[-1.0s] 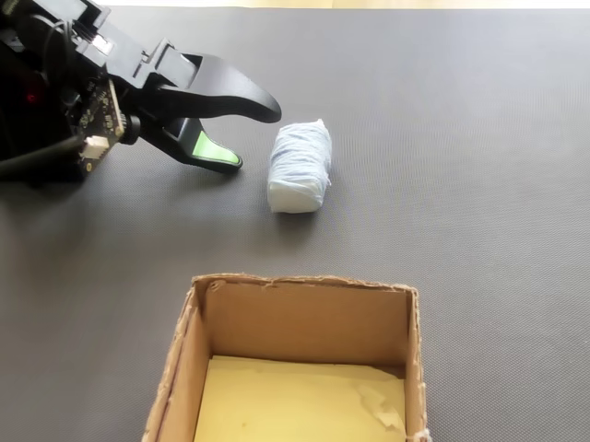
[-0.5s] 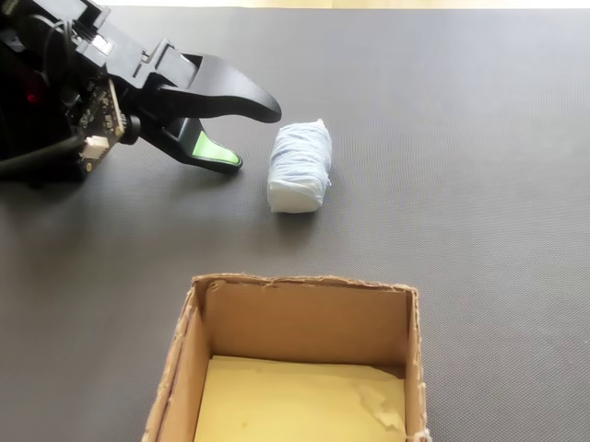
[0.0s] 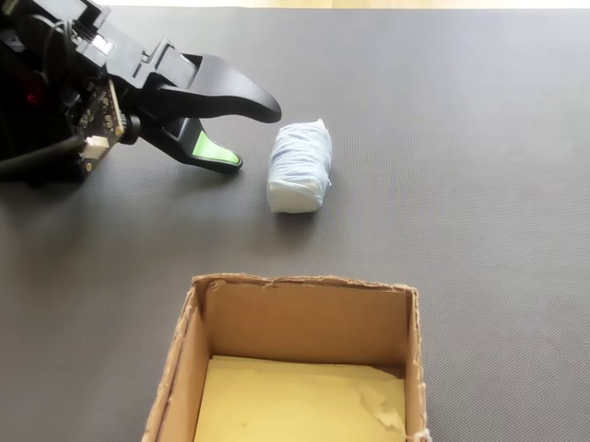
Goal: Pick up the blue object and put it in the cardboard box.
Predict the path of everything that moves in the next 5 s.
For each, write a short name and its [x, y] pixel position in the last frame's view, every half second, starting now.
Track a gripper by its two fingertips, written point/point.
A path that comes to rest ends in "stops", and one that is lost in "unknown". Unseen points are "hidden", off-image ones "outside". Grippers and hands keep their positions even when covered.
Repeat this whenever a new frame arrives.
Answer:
light blue yarn spool: [300, 167] [300, 167] [300, 167] [300, 167] [300, 167] [300, 167] [300, 167] [304, 168] [315, 169] [323, 149] [311, 103]
black robot gripper: [278, 116]/[241, 165] [278, 116]/[241, 165] [278, 116]/[241, 165] [279, 117]/[241, 165] [289, 97]/[256, 152] [301, 101]/[258, 149] [311, 130]/[250, 158] [323, 154]/[255, 172] [346, 165]/[280, 180] [349, 143]/[297, 166] [334, 89]/[287, 131]

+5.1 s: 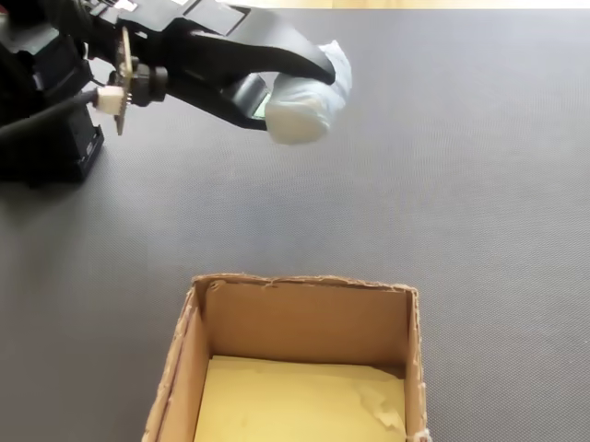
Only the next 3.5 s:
light blue yarn spool: [309, 94] [285, 136] [284, 281] [312, 424] stops
black robot gripper: [331, 78]/[285, 123] [302, 127]/[263, 165] [302, 287]/[274, 300] [301, 280]/[279, 306] [332, 78]/[303, 139] [301, 101]/[265, 149] [281, 117]/[243, 166] [279, 116]/[240, 166]

